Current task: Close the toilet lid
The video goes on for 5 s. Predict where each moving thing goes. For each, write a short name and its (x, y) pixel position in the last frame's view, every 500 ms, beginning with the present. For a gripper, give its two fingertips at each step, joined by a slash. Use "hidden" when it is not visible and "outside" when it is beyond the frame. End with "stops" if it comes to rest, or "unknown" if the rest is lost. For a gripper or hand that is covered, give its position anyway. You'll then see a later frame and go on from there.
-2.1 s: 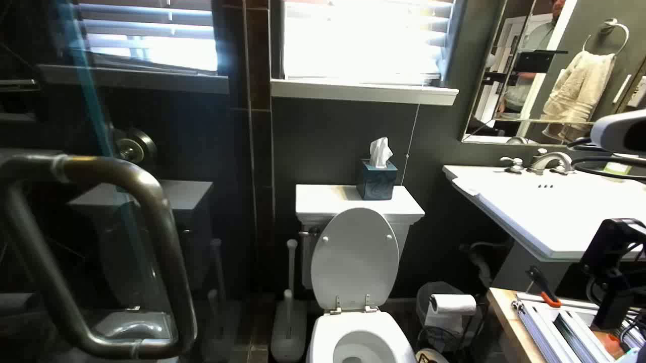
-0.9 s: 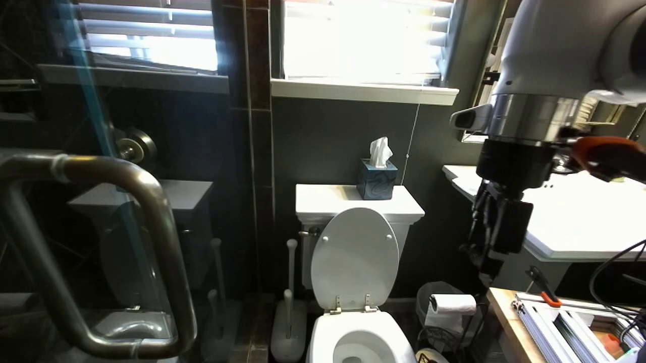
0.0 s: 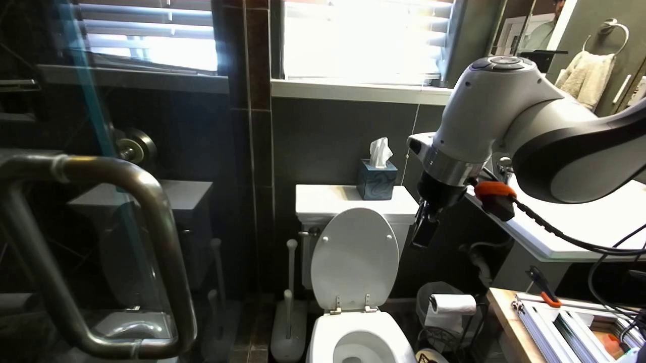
gripper: (418, 217)/(413, 245) (414, 210)/(410, 236) (391, 195)/(388, 215) (374, 200)/(371, 221) (372, 199)/(369, 219) (364, 199)/(362, 219) (358, 206)/(357, 226) (357, 209)/(359, 229) (360, 213)/(362, 234) (362, 222)/(363, 243) (358, 228)/(354, 251)

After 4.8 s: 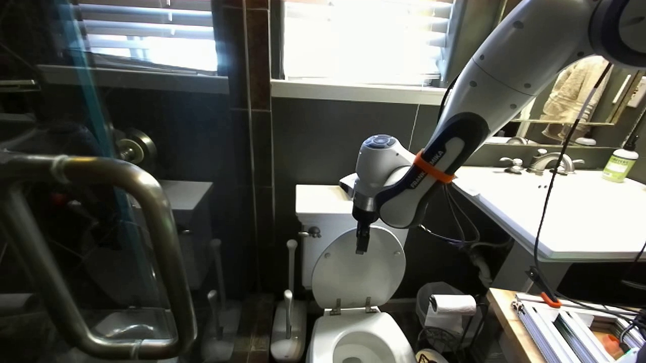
white toilet lid: (358, 267) (360, 272) (361, 277) (362, 282) (364, 293) (365, 309) (365, 326) (365, 341) (363, 349) stops
gripper: (360, 229)/(360, 251) (358, 225)/(352, 249) (359, 232)/(356, 258) (358, 236)/(356, 262) (355, 256)/(355, 286) (357, 283)/(358, 316) (360, 314)/(361, 350) (358, 337)/outside (353, 360)/outside outside (342, 344)/outside

